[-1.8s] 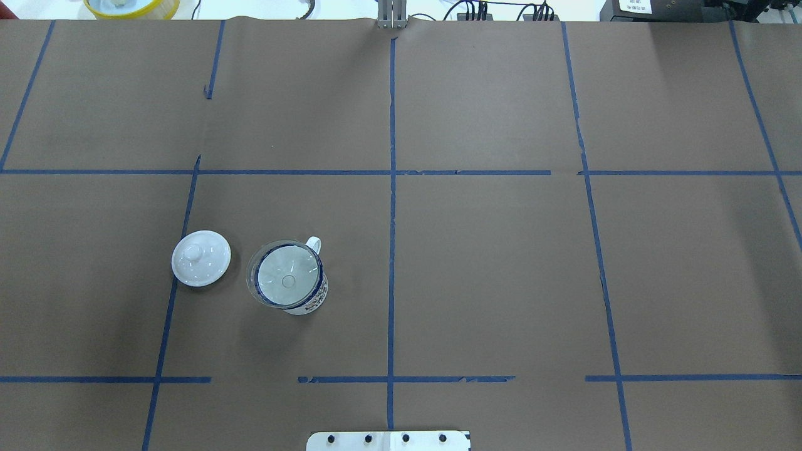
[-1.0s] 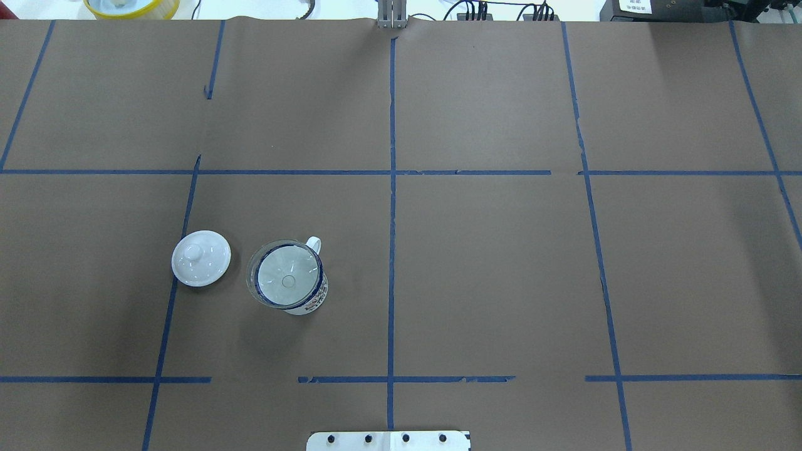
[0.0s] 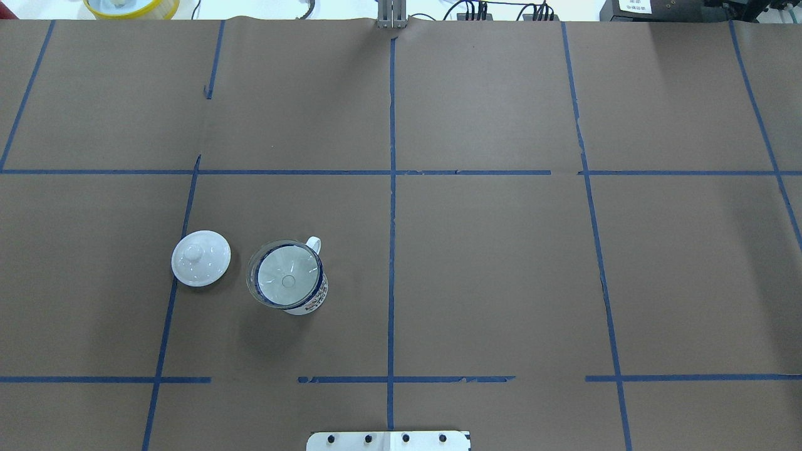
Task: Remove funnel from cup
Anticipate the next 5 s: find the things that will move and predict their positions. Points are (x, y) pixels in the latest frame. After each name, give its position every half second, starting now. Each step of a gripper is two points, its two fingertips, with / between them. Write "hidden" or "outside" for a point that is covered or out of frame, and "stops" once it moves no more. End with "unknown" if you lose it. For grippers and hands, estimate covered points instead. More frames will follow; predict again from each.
clear glass funnel: (286, 276) (286, 276) (286, 276) (286, 276) (286, 276) (284, 272) (279, 268) (259, 253) (236, 212) (230, 108) (238, 109)
robot's left gripper: outside (98, 143)/(157, 141) (208, 202)/(267, 200) (262, 242)/(318, 243) (286, 260)/(338, 261) (301, 264)/(329, 265) (314, 265)/(317, 265) (293, 241)/(296, 240) (259, 165)/(263, 165) (256, 66)/(259, 64) (235, 35)/(236, 32)

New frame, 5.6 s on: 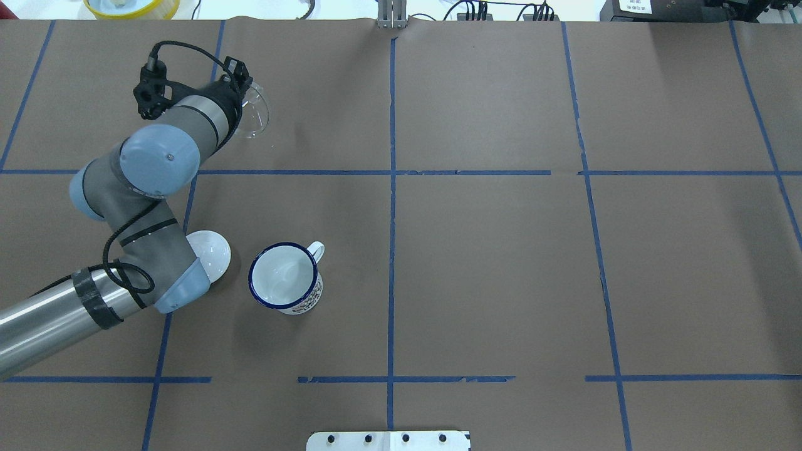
clear glass funnel: (247, 110) (251, 128) (247, 130) stops
robot's left gripper: (246, 82)/(246, 79) (251, 103)/(251, 101) (248, 105)/(248, 103) (244, 114)/(247, 98) (236, 128)/(250, 90) (218, 162)/(247, 134) (187, 190)/(228, 170) (160, 202)/(208, 191) (167, 222)/(214, 213) (181, 245)/(226, 238) (181, 250)/(211, 246)

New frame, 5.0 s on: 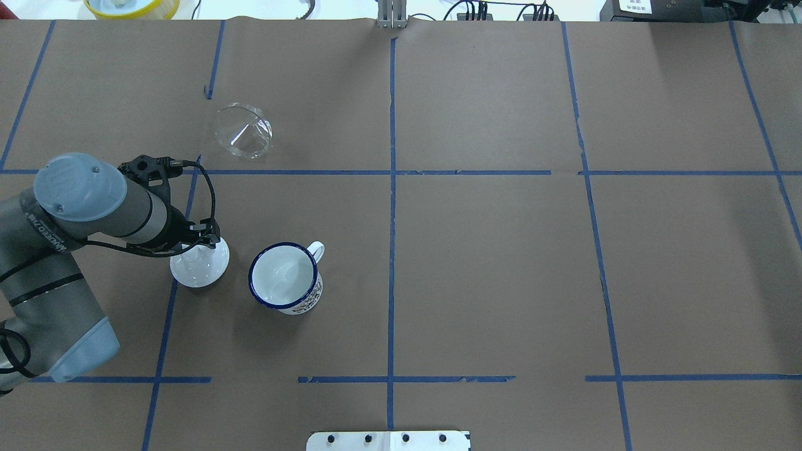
white lid with knob: (200, 258) (200, 259) (198, 259) (195, 260) (188, 260) (209, 260) (249, 262) (272, 268) (278, 273) stops
robot's left gripper: (181, 250)/(212, 245) (176, 253)/(206, 249) (180, 255)/(204, 251) (184, 257)/(202, 254) (168, 253)/(188, 250) (181, 219)/(205, 215) (238, 242)/(260, 237) (259, 263)/(280, 259) (263, 265)/(285, 261) stops

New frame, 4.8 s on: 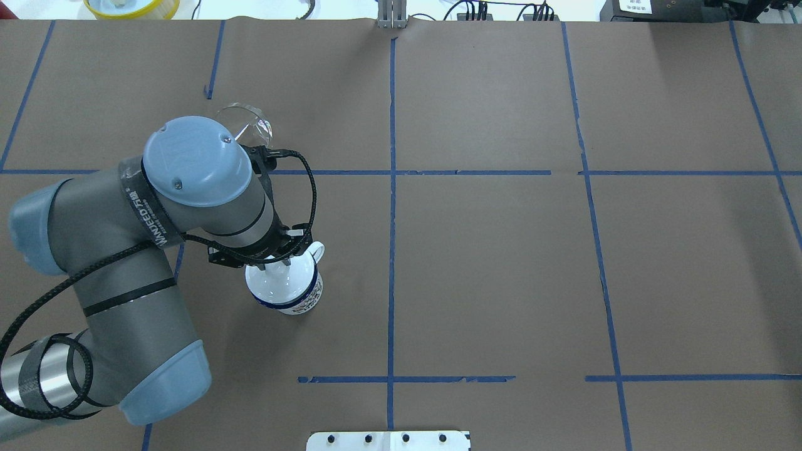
robot's left gripper: (265, 264)/(286, 260) (253, 265)/(298, 256) (247, 264)/(304, 254) (279, 257)/(334, 243) (301, 254)/(353, 238) (306, 259)/(357, 245) (310, 261)/(360, 246) (297, 237)/(349, 221) (198, 158)/(254, 148) (8, 112)/(66, 115) outside

